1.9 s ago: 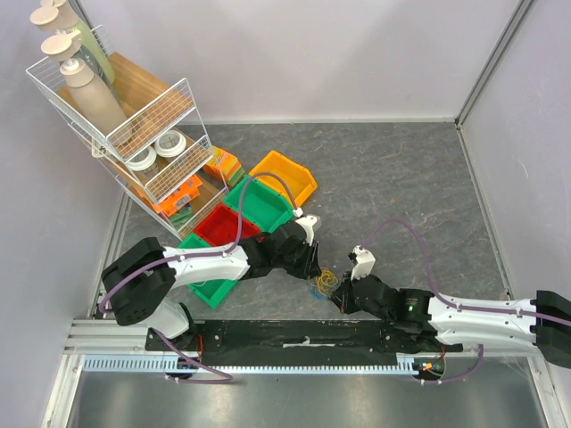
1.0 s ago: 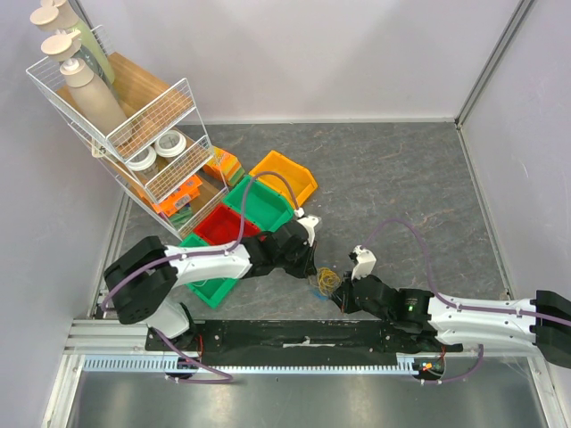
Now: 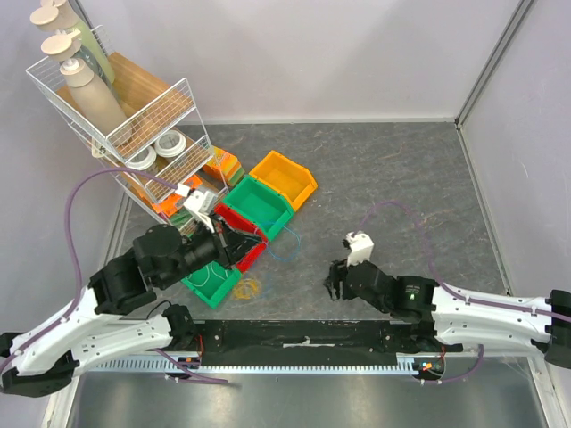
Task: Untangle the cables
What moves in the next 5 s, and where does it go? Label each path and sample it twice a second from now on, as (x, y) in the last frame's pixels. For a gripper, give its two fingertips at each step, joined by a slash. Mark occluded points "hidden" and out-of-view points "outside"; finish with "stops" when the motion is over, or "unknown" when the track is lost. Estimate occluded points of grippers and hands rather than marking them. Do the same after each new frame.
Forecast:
blue cable: (280, 246) (290, 243) (281, 245) (284, 237) (289, 254) (288, 256) (287, 250) (286, 248) (287, 253) (291, 268) (295, 284)
yellow cable: (246, 288) (308, 284) (287, 268) (290, 269) (287, 268) hidden (286, 268) stops
yellow cable: (248, 288) (310, 285) (289, 269) (293, 269) (291, 267) hidden (290, 267) stops
robot's left gripper: (262, 237)/(262, 237) (281, 244)/(281, 244) (253, 217)/(253, 217) (264, 222)/(264, 222) (273, 240)/(273, 240) (271, 240)/(271, 240) (267, 237)/(267, 237) (268, 238)/(268, 238) (274, 244)/(274, 244) (295, 282)/(295, 282) (296, 274)/(296, 274)
robot's right gripper: (325, 281)/(342, 275) (276, 272)/(295, 260) (320, 271)/(339, 270) (307, 278)/(325, 267) (278, 272)/(292, 256) (272, 273)/(279, 262) (287, 274)/(295, 263) (275, 280)/(282, 271) (285, 282)/(285, 282) (301, 257)/(301, 257) (297, 265)/(297, 265)

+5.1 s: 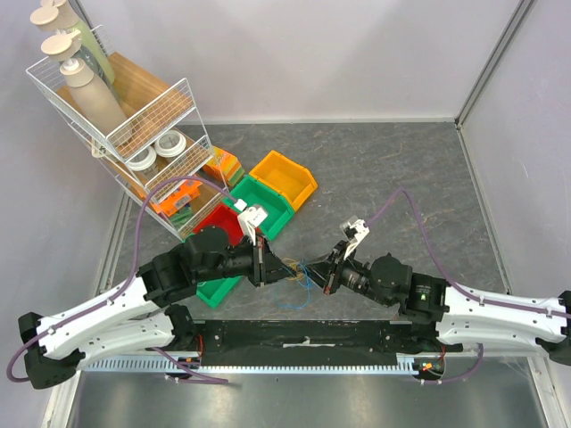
blue cable: (295, 286) (319, 257) (297, 230) hidden hidden hidden (257, 210) stops
robot's left gripper: (296, 272)/(296, 272) (282, 260)/(293, 269) (268, 261)/(281, 271) (237, 261)/(251, 271) (231, 263)/(249, 270) (243, 266)/(262, 272) (265, 283)/(281, 286) (268, 290)/(285, 291) (281, 270)/(297, 272) (286, 273)/(300, 276) (294, 270)/(294, 270)
robot's right gripper: (298, 267)/(298, 267) (301, 263)/(301, 263) (286, 213)/(286, 213) (249, 190)/(249, 190) (244, 204)/(244, 204) (264, 216)/(283, 207) (293, 278)/(308, 270) (306, 271)/(306, 271) (310, 267)/(310, 267) (318, 267)/(320, 267) (308, 270)/(316, 267)

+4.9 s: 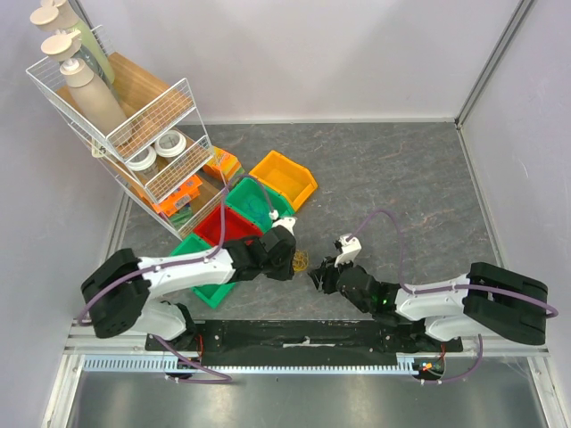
robot's left gripper: (293, 273)/(293, 273) (285, 263)/(302, 266) (281, 259)/(292, 261) (282, 262)/(289, 263) (286, 260)/(286, 260) (290, 260)/(290, 260) (288, 267)/(298, 271) (288, 267)/(299, 272) (289, 264)/(301, 269) (290, 260)/(305, 265) (287, 260)/(300, 262)

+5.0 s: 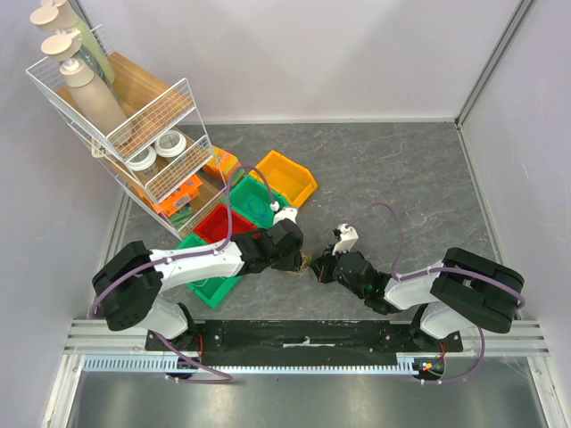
yellow cable: (300, 264) (300, 264) (299, 264) (297, 264) (281, 254) (255, 257) (246, 243) (233, 245) (222, 243) (208, 224) (224, 227)
yellow cable: (303, 263) (303, 263) (302, 263) (301, 264) (298, 265) (309, 266) (354, 237) (376, 238) (393, 230) (375, 190) (366, 185)
robot's left gripper: (287, 260)/(300, 262) (294, 259)/(294, 259) (300, 262)/(300, 262) (303, 263)/(303, 263) (264, 243)/(264, 243) (175, 243)/(175, 243) (155, 255)/(155, 255) (130, 255)/(130, 255) (106, 248)/(106, 248) (73, 249)/(73, 249) (87, 253)/(87, 253)
robot's right gripper: (309, 261)/(309, 261) (309, 261)/(309, 261) (303, 263)/(307, 262) (305, 264)/(305, 264) (307, 262)/(307, 262) (327, 256)/(327, 256) (379, 228)/(379, 228) (422, 237)/(422, 237) (463, 229)/(463, 229) (457, 180)/(457, 180) (446, 129)/(446, 129)

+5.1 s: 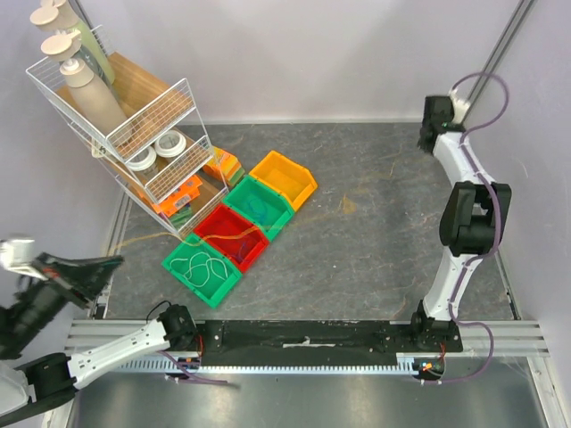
yellow cable: (232, 232) (249, 272) (235, 289) (243, 287) (303, 276) (306, 279) (308, 283) (308, 284) (308, 284) (299, 272) (289, 270)
yellow cable: (366, 189) (298, 256) (265, 281) (278, 274) (351, 241) (350, 246) (348, 251) (347, 251) (347, 251) (356, 236) (368, 231)
robot's left gripper: (123, 255)/(123, 255) (206, 266)/(206, 266) (220, 272)/(220, 272) (224, 275)/(224, 275) (255, 270)/(255, 270) (251, 271)/(267, 275) (283, 257)/(296, 269) (296, 257)/(308, 276) (315, 262)/(320, 277) (303, 261)/(303, 261) (245, 248)/(245, 248)
robot's right gripper: (433, 151)/(434, 151) (374, 192)/(400, 201) (287, 261)/(309, 256) (290, 262)/(290, 262) (369, 235)/(369, 235) (373, 235)/(373, 235) (360, 235)/(360, 235) (357, 235)/(357, 235) (355, 236)/(355, 236) (373, 228)/(373, 228) (420, 214)/(420, 214)

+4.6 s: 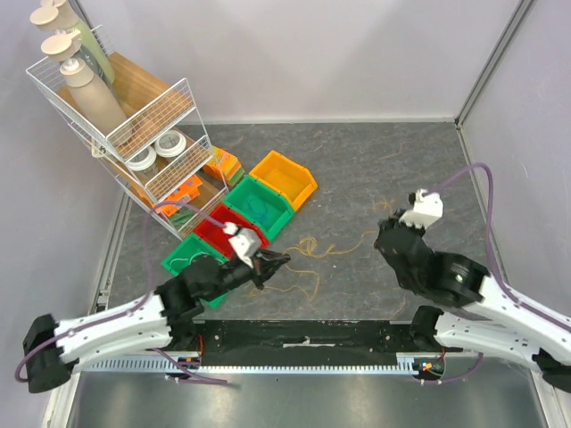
yellow cable: (297, 269) (287, 270) (276, 272) (278, 280) (254, 303) (246, 311) (258, 309) (273, 303) (288, 294) (297, 291) hidden
yellow cable: (359, 232) (370, 230) (382, 229) (395, 233) stops
robot's left gripper: (290, 256)/(290, 256) (240, 247)/(240, 247) (259, 248)/(259, 248) (272, 254)/(272, 254) (253, 282)/(253, 282) (252, 291)/(252, 291) (270, 299)/(270, 299) (286, 304)/(286, 304) (262, 283)/(280, 287) (274, 291)/(291, 302) (295, 289)/(302, 311)
robot's right gripper: (382, 221)/(382, 221) (423, 218)/(423, 218) (408, 227)/(409, 227) (349, 236)/(370, 236) (281, 300)/(298, 286) (271, 295)/(279, 288) (279, 289)/(286, 283) (293, 282)/(293, 282) (309, 274)/(309, 274) (314, 273)/(314, 273) (308, 272)/(308, 272)

